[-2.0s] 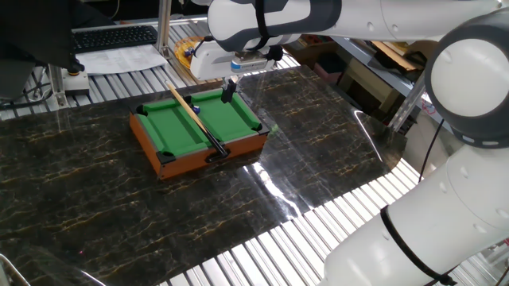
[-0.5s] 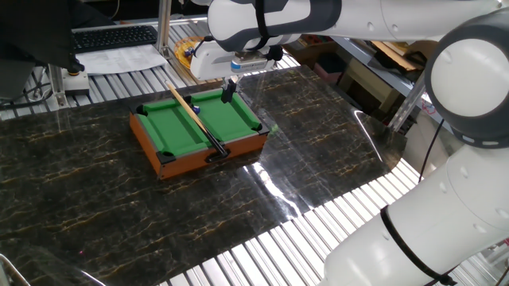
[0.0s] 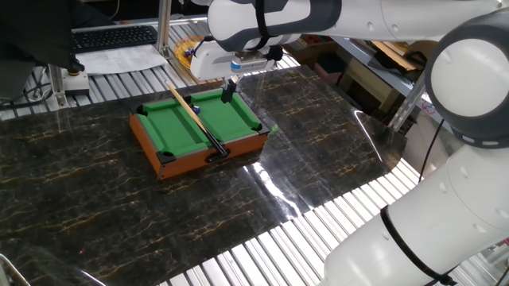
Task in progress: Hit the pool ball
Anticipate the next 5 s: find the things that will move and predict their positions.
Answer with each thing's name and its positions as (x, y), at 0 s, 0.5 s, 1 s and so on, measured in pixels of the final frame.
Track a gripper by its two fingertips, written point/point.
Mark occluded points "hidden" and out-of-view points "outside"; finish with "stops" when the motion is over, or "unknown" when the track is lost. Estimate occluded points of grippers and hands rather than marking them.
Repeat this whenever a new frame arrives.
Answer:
robot gripper: (224, 103)/(229, 102) (224, 103)/(229, 102) (225, 104)/(230, 102) (224, 105)/(229, 103) (217, 114)/(222, 112) (217, 122)/(222, 121) (215, 127)/(220, 125) (213, 133)/(218, 131) (214, 136)/(219, 134) (214, 140)/(219, 138) (215, 142)/(220, 141)

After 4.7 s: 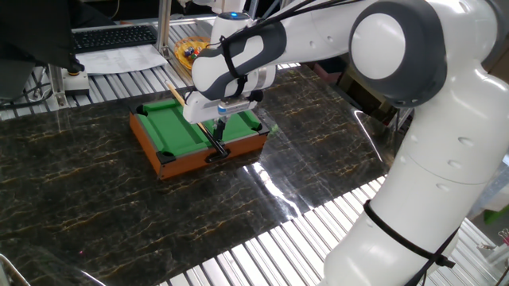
robot gripper: (215, 141)/(220, 140) (215, 143)/(220, 141) (215, 144)/(220, 142) (215, 145)/(220, 143) (215, 145)/(220, 143) (208, 146)/(227, 140) (203, 147)/(232, 138) (203, 149)/(233, 140) (205, 153)/(235, 144) (205, 157)/(235, 147) (206, 159)/(234, 150)

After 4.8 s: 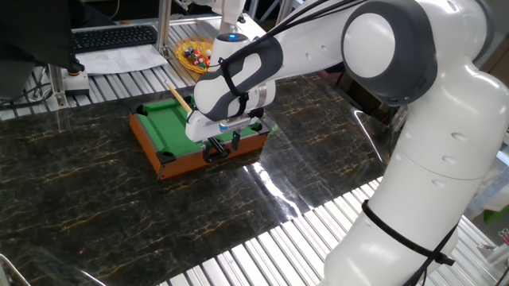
wooden cue stick with black handle: (196, 118) (196, 118) (196, 118) (196, 118) (196, 118) (196, 118) (196, 118) (196, 118) (198, 110) (200, 100) (204, 96)
robot gripper: (205, 160)/(235, 150) (207, 159)/(233, 151) (208, 158)/(231, 151) (210, 157)/(229, 151) (211, 157)/(227, 152) (213, 156)/(225, 152) (214, 155)/(223, 152) (215, 155)/(223, 153) (216, 146)/(225, 143) (221, 134)/(229, 132) (226, 131)/(235, 129)

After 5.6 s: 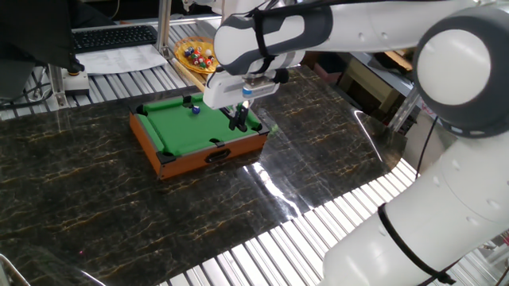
wooden cue stick with black handle: (209, 95) (216, 103) (223, 115) (227, 119) (226, 118) (225, 118) (225, 117) (235, 130) (247, 146) stops
robot gripper: (231, 130)/(240, 127) (239, 136)/(248, 134) (247, 147)/(257, 144) (251, 151)/(261, 148) (250, 151)/(260, 148) (249, 152)/(258, 149) (249, 152)/(258, 149) (259, 164)/(268, 161) (273, 179)/(282, 176) stops

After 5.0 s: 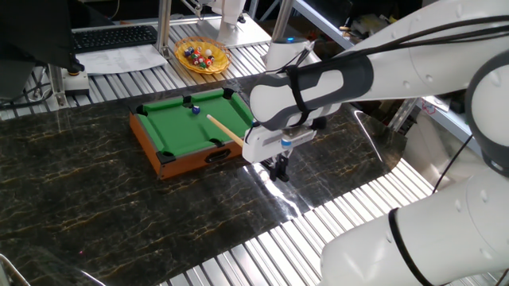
wooden cue stick with black handle: (247, 148) (244, 149) (243, 149) (241, 148) (240, 147) (240, 149) (240, 151) stops
robot gripper: (273, 180)/(282, 177) (269, 182)/(278, 179) (267, 182)/(276, 179) (265, 183)/(274, 180) (264, 184)/(273, 181) (263, 186)/(272, 182) (262, 188)/(271, 185) (261, 190)/(270, 187) stops

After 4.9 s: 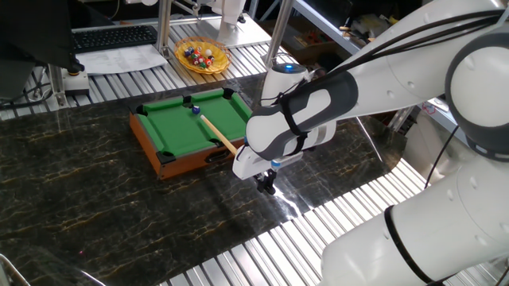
wooden cue stick with black handle: (237, 154) (236, 153) (235, 152) (234, 152) (234, 152) (234, 152) (227, 145) (220, 134) (223, 141) (224, 136) (224, 125)
robot gripper: (260, 192)/(269, 189) (259, 191)/(268, 188) (258, 190)/(266, 187) (256, 190)/(265, 187) (256, 190)/(265, 187) (256, 190)/(265, 187) (248, 180)/(257, 177) (240, 169)/(249, 166) (244, 178)/(253, 175) (245, 173)/(254, 170) (246, 162)/(254, 159)

